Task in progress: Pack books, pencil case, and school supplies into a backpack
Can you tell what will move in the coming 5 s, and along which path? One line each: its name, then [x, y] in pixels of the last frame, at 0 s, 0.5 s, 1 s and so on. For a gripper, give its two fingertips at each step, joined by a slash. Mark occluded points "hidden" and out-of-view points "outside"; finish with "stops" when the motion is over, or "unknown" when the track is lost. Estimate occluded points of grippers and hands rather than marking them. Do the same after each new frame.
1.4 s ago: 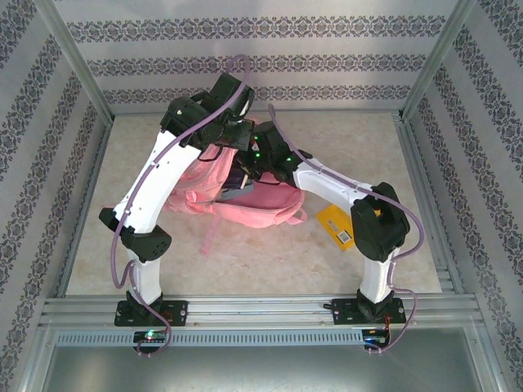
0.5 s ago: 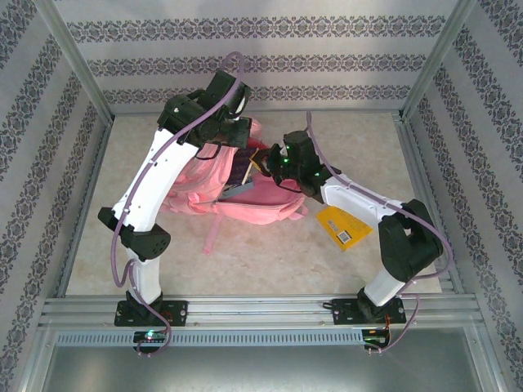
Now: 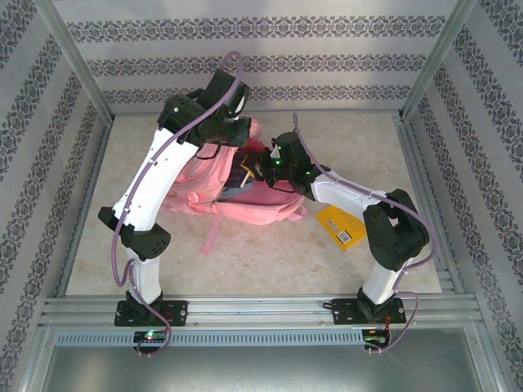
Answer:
pink backpack: [230, 177] [230, 176] [230, 174] [230, 173] [228, 171] [212, 169] [197, 168] [187, 167] stops
yellow book: [349, 221] [349, 221] [349, 221] [349, 221] [349, 221] [347, 219] [345, 216] [334, 221] [309, 235] [304, 238] [304, 234]
robot's left gripper: [242, 135]/[243, 135] [242, 135]/[242, 135] [244, 133]/[244, 133] [245, 128]/[245, 128] [243, 132]/[244, 132] [233, 156]/[233, 156] [240, 170]/[255, 168] [239, 170]/[254, 169] [265, 188]/[278, 189] [283, 210]/[298, 213] [280, 226]/[293, 228]
robot's right gripper: [241, 164]/[242, 166] [253, 159]/[254, 160] [235, 154]/[236, 156] [220, 153]/[231, 163] [261, 155]/[272, 160] [325, 189]/[336, 194] [344, 217]/[358, 225] [314, 220]/[326, 223] [297, 245]/[308, 245] [321, 239]/[336, 249] [316, 236]/[329, 247]

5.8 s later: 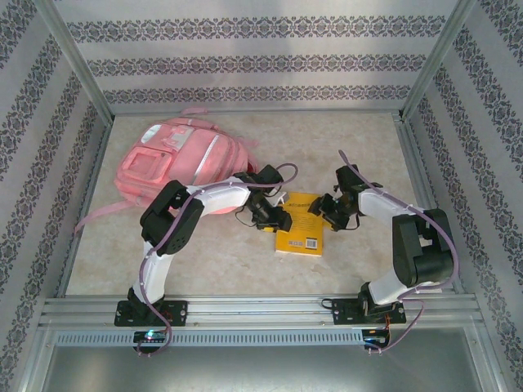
yellow book: [300, 224] [299, 224] [294, 225] [294, 220] [294, 210] [288, 184] [282, 172] [280, 170] [280, 172] [277, 167] [273, 151]
robot's left gripper: [279, 232]/[291, 233] [280, 232]/[289, 232] [274, 232]/[279, 232] [276, 232]/[280, 232] [270, 223]/[282, 220] [260, 191]/[273, 183] [266, 182]/[271, 172] [267, 175]/[267, 172] [266, 178]/[266, 172] [266, 178]/[266, 177] [265, 154]/[266, 152]
robot's right gripper: [310, 214]/[322, 223] [310, 220]/[320, 228] [305, 224]/[314, 229] [296, 223]/[302, 229] [299, 214]/[302, 216] [286, 186]/[288, 188] [283, 178]/[284, 180] [286, 179]/[287, 180] [286, 182]/[287, 183] [282, 184]/[282, 185] [294, 158]/[298, 167]

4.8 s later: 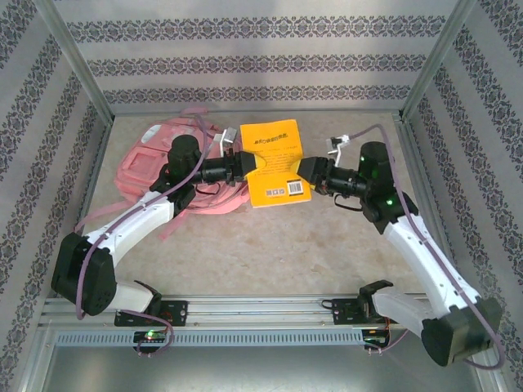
pink backpack: [185, 167] [185, 167] [185, 167] [185, 167] [185, 167] [185, 167] [186, 167] [193, 171] [207, 178] [213, 179] [214, 177]
yellow book: [275, 163] [272, 135] [272, 124] [292, 149] [314, 179] [317, 190] [315, 193] [299, 188] [266, 178] [241, 172] [232, 170]
robot's left gripper: [266, 167]/[266, 166] [267, 133]/[267, 131] [266, 129]/[266, 127] [254, 149]/[259, 141] [231, 165]/[251, 164] [223, 177]/[245, 186] [228, 175]/[228, 175] [221, 159]/[222, 159] [218, 158]/[218, 158] [219, 156]/[219, 156] [214, 149]/[214, 149]
robot's right gripper: [291, 168]/[296, 173] [279, 143]/[282, 153] [282, 129]/[282, 134] [304, 147]/[305, 150] [320, 183]/[323, 185] [322, 192]/[325, 195] [323, 194]/[326, 196] [310, 190]/[312, 192] [276, 175]/[276, 178] [256, 162]/[257, 166] [241, 170]/[243, 174]

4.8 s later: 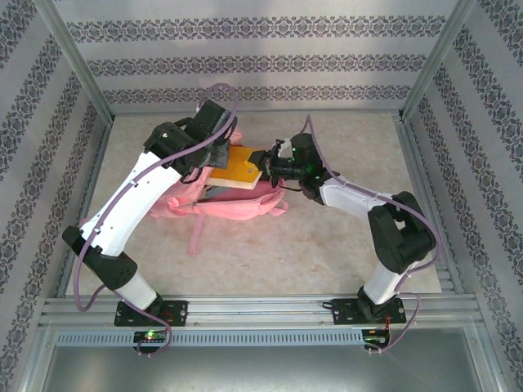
yellow book: [233, 167] [231, 174] [225, 175] [221, 174] hidden hidden hidden hidden hidden hidden hidden
robot's left gripper: [216, 152]/[217, 152] [215, 150]/[216, 150] [224, 152]/[224, 152] [229, 149]/[229, 149] [254, 160]/[255, 160] [270, 168]/[284, 167] [200, 190]/[216, 181] [184, 202]/[198, 191] [179, 219]/[192, 207] [176, 228]/[189, 215] [178, 237]/[190, 224]
robot's right gripper: [243, 162]/[244, 165] [243, 174]/[244, 177] [211, 158]/[216, 166] [231, 153]/[241, 164] [280, 174]/[285, 177] [261, 210]/[271, 208] [265, 212]/[273, 212] [224, 228]/[236, 226] [222, 223]/[232, 222] [227, 225]/[238, 224] [233, 228]/[238, 227]

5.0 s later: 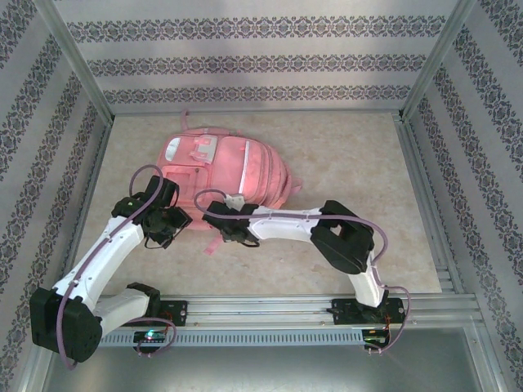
pink backpack: [221, 179] [221, 179] [220, 176] [219, 176] [219, 176] [219, 176] [218, 176] [224, 173] [237, 172] [242, 171] [242, 171]
robot's left gripper: [178, 237]/[190, 224] [180, 236]/[192, 223] [180, 235]/[193, 221] [182, 242]/[197, 225] [191, 226]/[201, 214] [193, 217]/[193, 217] [189, 216]/[189, 216] [187, 207]/[188, 207] [189, 192]/[200, 186] [214, 214]/[222, 204] [229, 210]/[236, 200]
robot's right gripper: [233, 228]/[237, 227] [230, 231]/[239, 230] [232, 223]/[234, 223] [232, 226]/[233, 226] [233, 225]/[234, 225] [240, 226]/[241, 226] [263, 218]/[264, 218] [266, 218]/[267, 217] [253, 228]/[254, 227] stops

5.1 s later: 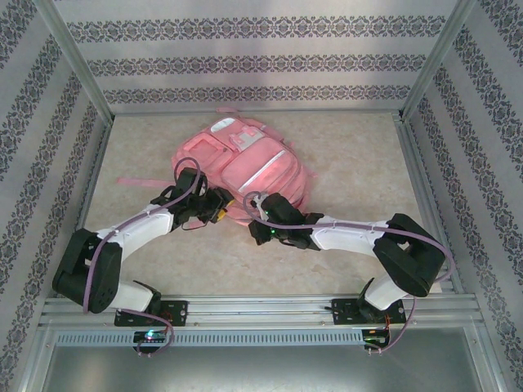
robot's left gripper: [230, 210]/[237, 201] [228, 203]/[230, 200] [220, 203]/[223, 199] [215, 210]/[224, 200] [237, 213]/[246, 205] [239, 210]/[242, 208] [224, 205]/[227, 202] [191, 198]/[197, 193] [219, 218]/[227, 210] [232, 211]/[237, 206] [233, 214]/[237, 208]
robot's right gripper: [250, 228]/[251, 227] [254, 230]/[255, 229] [268, 227]/[269, 227] [266, 231]/[267, 231] [260, 231]/[261, 230] [264, 229]/[265, 228] [269, 229]/[270, 229] [246, 226]/[247, 225] [239, 224]/[240, 224] stops

